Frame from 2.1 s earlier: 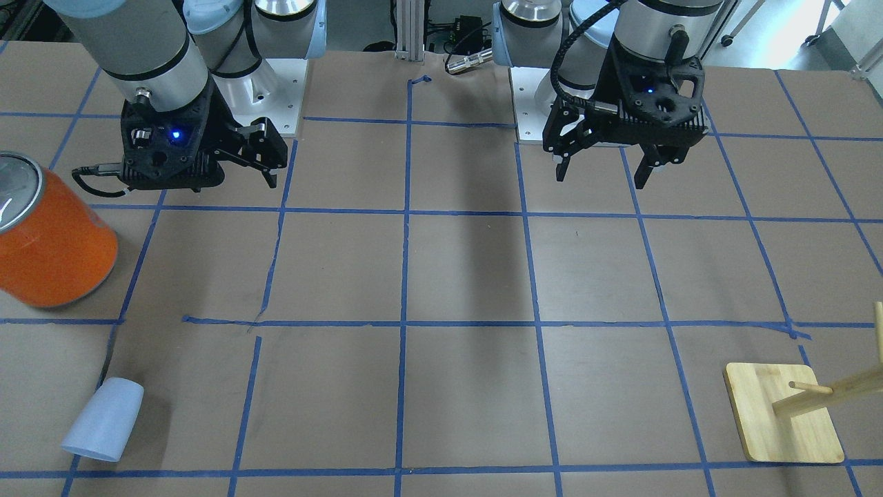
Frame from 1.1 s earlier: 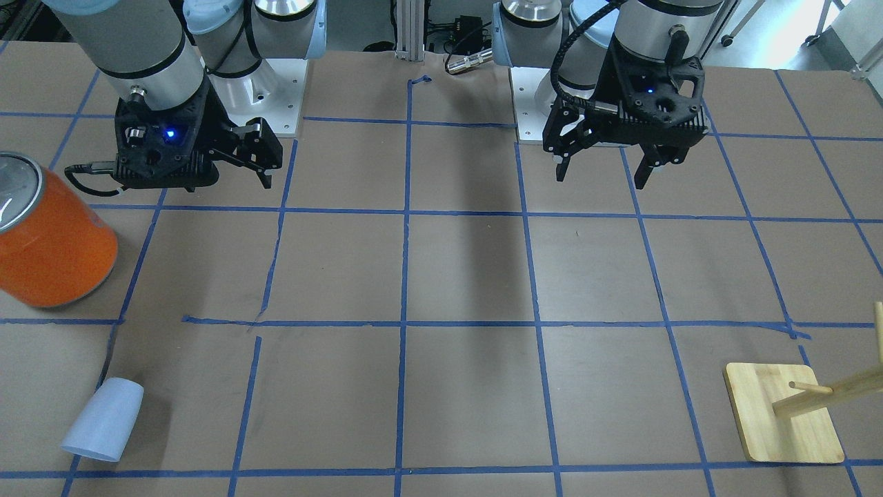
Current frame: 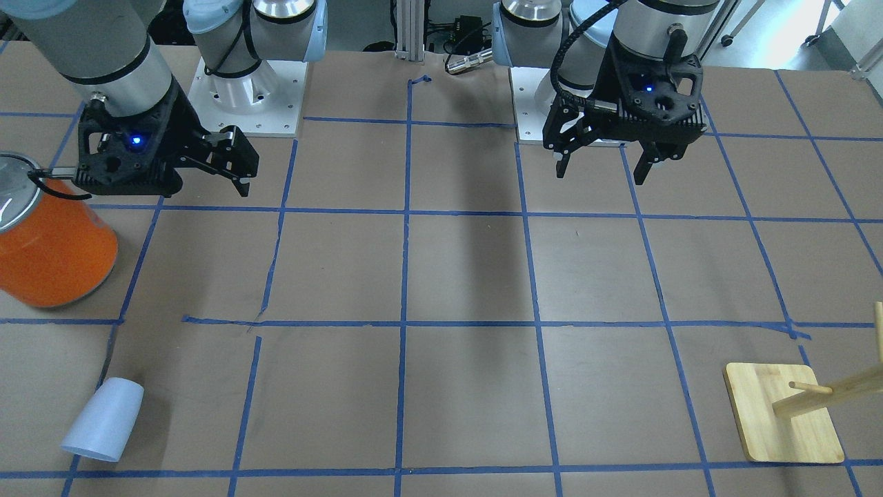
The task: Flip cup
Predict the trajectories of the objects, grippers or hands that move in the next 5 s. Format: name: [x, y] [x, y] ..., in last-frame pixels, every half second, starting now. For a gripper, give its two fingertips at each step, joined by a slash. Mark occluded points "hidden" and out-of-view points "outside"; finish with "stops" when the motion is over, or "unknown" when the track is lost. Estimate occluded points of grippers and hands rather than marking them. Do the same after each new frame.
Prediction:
light blue cup: [105, 420] [105, 420] [105, 420] [105, 420] [105, 420] [105, 420] [102, 421] [96, 425] [193, 420] [312, 413] [408, 378]
robot's right gripper: [234, 194]/[164, 194] [148, 228]/[80, 219] [129, 322]/[66, 310] [139, 379]/[81, 367] [141, 404]/[85, 392] [138, 420]/[82, 407] [141, 421]/[89, 410] [128, 423]/[81, 414] [219, 414]/[165, 425] [354, 382]/[318, 418] [421, 349]/[414, 390]

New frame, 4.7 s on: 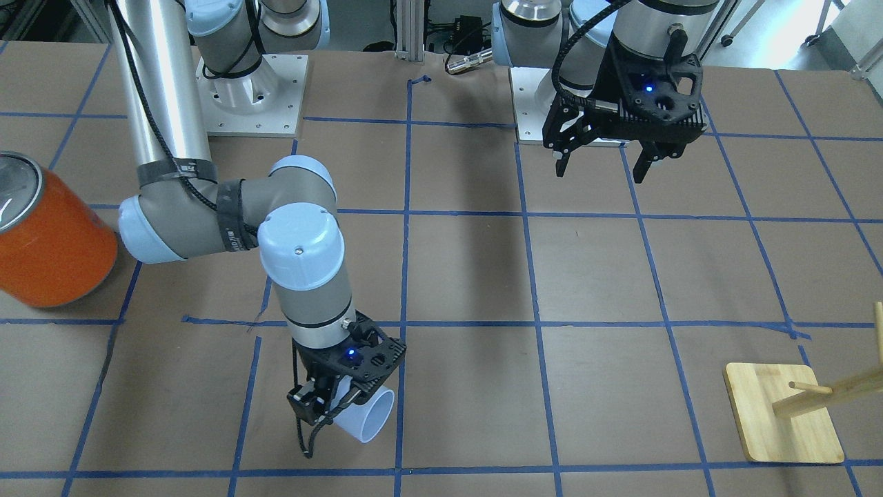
light blue cup: [360, 410] [440, 358] [453, 350] [459, 347] [464, 348] stops
robot's left gripper: [632, 179]/[561, 174] [632, 179]/[561, 174] [632, 179]/[561, 174] [632, 179]/[561, 174] [632, 179]/[561, 174] [633, 180]/[562, 175] [636, 184]/[566, 177] [609, 242]/[551, 232] [560, 301]/[512, 290] [519, 328]/[479, 315] [509, 339]/[473, 328]
robot's right gripper: [383, 370]/[360, 410] [441, 337]/[439, 377] [455, 331]/[457, 370] [457, 330]/[459, 369] [456, 326]/[458, 371] [456, 319]/[449, 367] [403, 307]/[363, 350] [268, 278]/[200, 296] [224, 199]/[151, 205] [224, 199]/[151, 200] [223, 211]/[150, 210]

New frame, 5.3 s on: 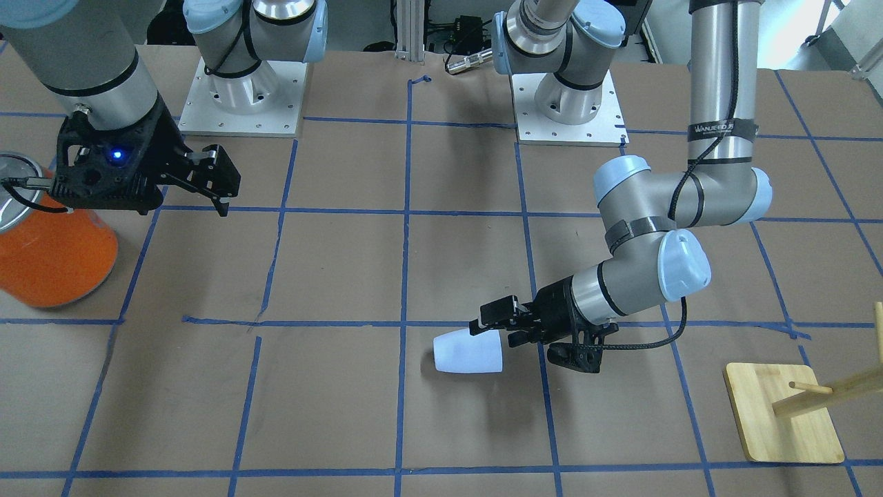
light blue cup: [468, 351] [469, 351] [470, 352] [495, 359] [543, 373] [583, 384] [603, 390] [624, 395] [634, 397] stops
robot's left gripper: [505, 342]/[469, 331] [487, 344]/[460, 337] [473, 348]/[466, 346] [473, 346]/[471, 346] [505, 360]/[503, 359] [590, 376]/[587, 376] [618, 391]/[615, 391] [617, 395]/[614, 394] [643, 390]/[611, 387] [630, 322]/[568, 317] [634, 221]/[565, 216]

